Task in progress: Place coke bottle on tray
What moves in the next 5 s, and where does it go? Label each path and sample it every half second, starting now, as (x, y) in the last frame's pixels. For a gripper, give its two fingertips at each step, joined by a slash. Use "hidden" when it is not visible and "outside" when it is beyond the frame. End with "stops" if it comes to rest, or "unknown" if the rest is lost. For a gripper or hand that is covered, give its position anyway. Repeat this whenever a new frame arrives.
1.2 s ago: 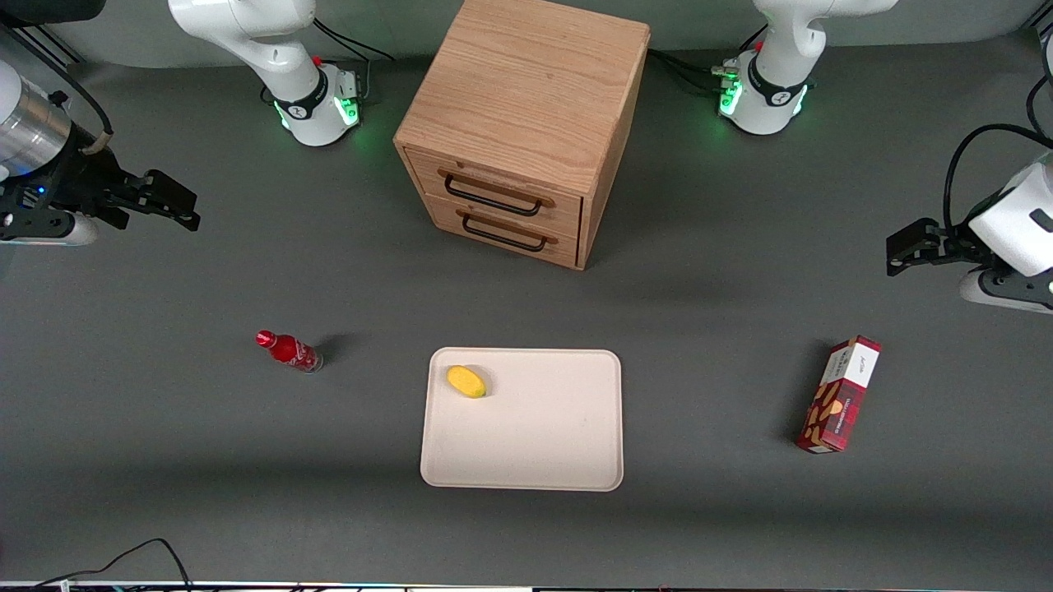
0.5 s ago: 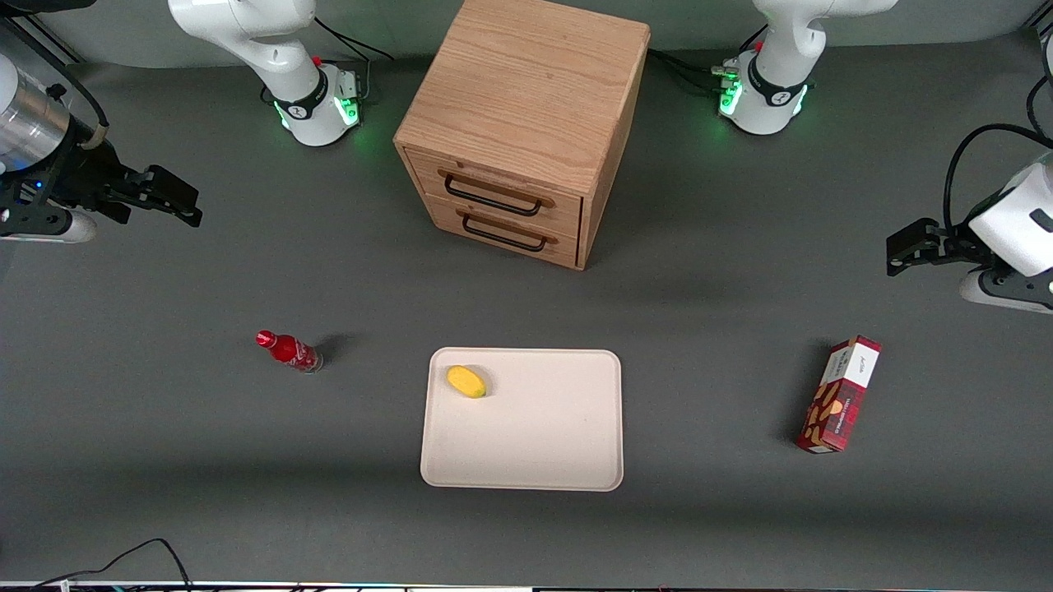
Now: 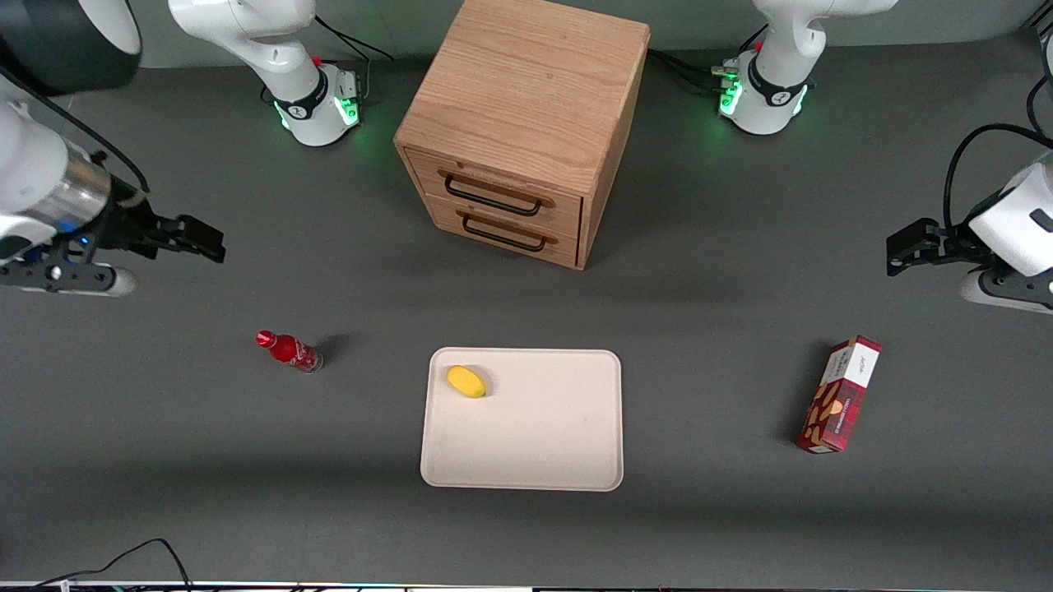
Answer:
red coke bottle: (291, 352) (291, 352) (291, 352) (291, 352) (291, 352) (289, 353) (245, 319) (235, 302) (286, 328) (339, 358) (392, 408)
gripper: (159, 252)/(220, 256) (208, 301)/(262, 300) (227, 316)/(277, 312) (231, 332)/(278, 327) (241, 339)/(284, 334) (259, 339)/(275, 337) (217, 311)/(235, 310) (128, 249)/(150, 248) (173, 283)/(195, 280) (310, 344)/(330, 341) (356, 400)/(375, 395)

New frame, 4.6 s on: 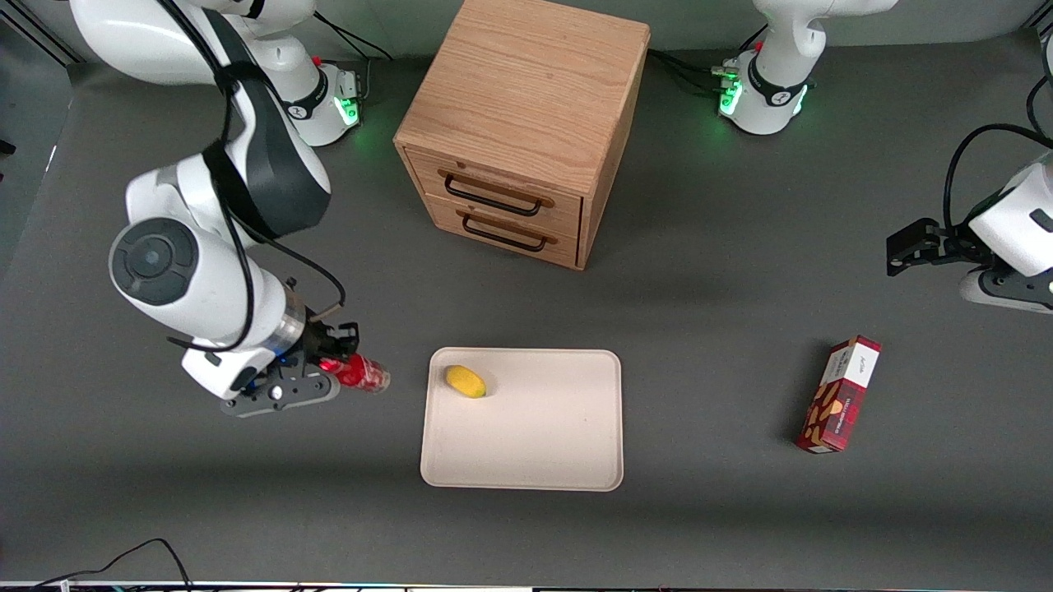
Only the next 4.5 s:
red coke bottle: (357, 373) (405, 421) (430, 442) (438, 446) (443, 451) stops
gripper: (324, 359)/(344, 355) (376, 407)/(394, 403) (400, 426)/(418, 421) (414, 426)/(431, 422) (415, 431)/(436, 425) (388, 436)/(440, 423) (276, 379)/(336, 373) (136, 290)/(198, 293) (102, 256)/(166, 263) (101, 256)/(165, 262)

